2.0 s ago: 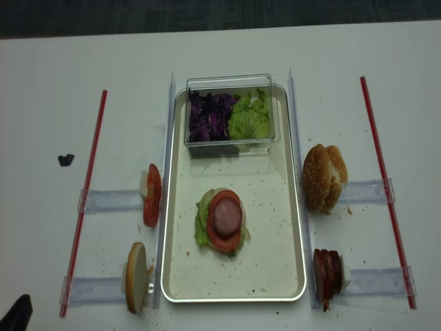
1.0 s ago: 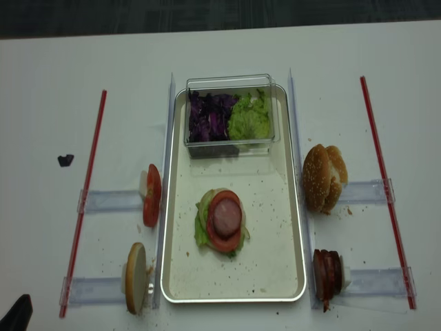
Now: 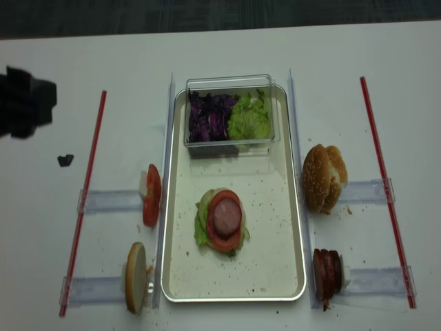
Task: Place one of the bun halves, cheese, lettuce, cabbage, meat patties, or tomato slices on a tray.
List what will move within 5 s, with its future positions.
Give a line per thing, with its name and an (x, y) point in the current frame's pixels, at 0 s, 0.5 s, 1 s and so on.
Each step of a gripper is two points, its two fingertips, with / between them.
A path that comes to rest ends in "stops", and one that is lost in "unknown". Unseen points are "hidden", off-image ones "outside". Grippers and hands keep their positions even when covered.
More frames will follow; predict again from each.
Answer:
robot's left gripper: outside/(20, 113) (30, 48)/(62, 46) (88, 60)/(114, 59) (106, 93)/(130, 91) (109, 82)/(133, 81) (164, 69)/(188, 74) (205, 77)/(228, 85) (209, 85)/(231, 93) (214, 102)/(234, 109) (215, 114)/(235, 120) (217, 115)/(235, 120)

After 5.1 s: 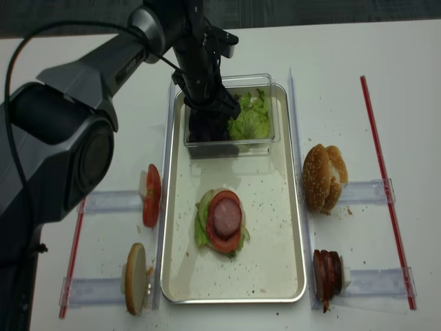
purple cabbage strip: (214, 120) (214, 120) (214, 120) (214, 119) (213, 111) (212, 94) (210, 80) (210, 67) (210, 65) (209, 84) (212, 132)
robot's left gripper: (217, 116)/(234, 121) (221, 118)/(229, 120) (226, 118)/(228, 119) (226, 117)/(228, 117) (226, 89)/(229, 90) (224, 64)/(226, 65) (219, 43)/(222, 44) (218, 41)/(220, 42) (220, 25)/(223, 26) (215, 49)/(217, 50) (219, 80)/(221, 81)

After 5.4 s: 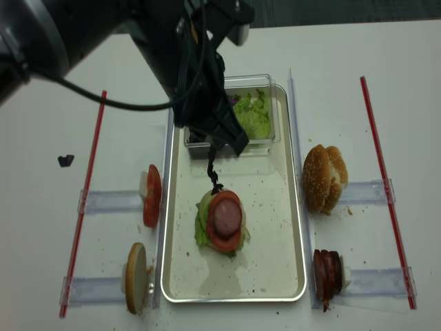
purple cabbage strip: (214, 171) (212, 212) (210, 219) (208, 227) (213, 226) (216, 226) (219, 224) (219, 224) stops
robot's left gripper: (235, 124)/(238, 126) (239, 168)/(241, 170) (240, 174)/(242, 176) (236, 189)/(239, 191) (244, 187)/(246, 189) (249, 188)/(251, 189) (251, 184)/(253, 186) (253, 188)/(255, 190) (250, 184)/(259, 192) (246, 179)/(264, 197) (241, 182)/(263, 204)

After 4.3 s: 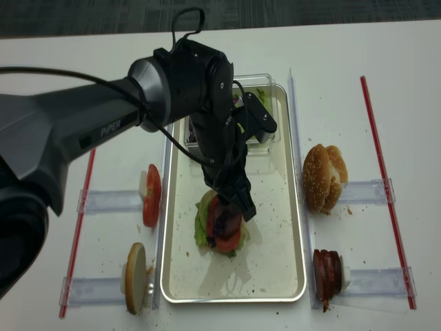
robot's left gripper: (248, 181)/(261, 194) (242, 181)/(263, 203) (252, 154)/(276, 175) (244, 103)/(267, 127) (231, 89)/(256, 113) (189, 77)/(217, 95) (101, 66)/(133, 74) (47, 69)/(80, 72) (50, 70)/(83, 72) (48, 79)/(81, 80) (24, 76)/(61, 77)

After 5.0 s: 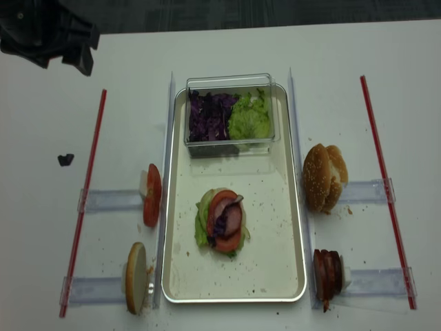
robot's left gripper: (21, 77)/(59, 77) outside/(38, 123) outside/(23, 200) outside/(13, 262) outside/(18, 298) outside/(6, 303) outside/(18, 305) outside/(18, 305) outside/(16, 305) outside/(11, 303) outside/(11, 303)

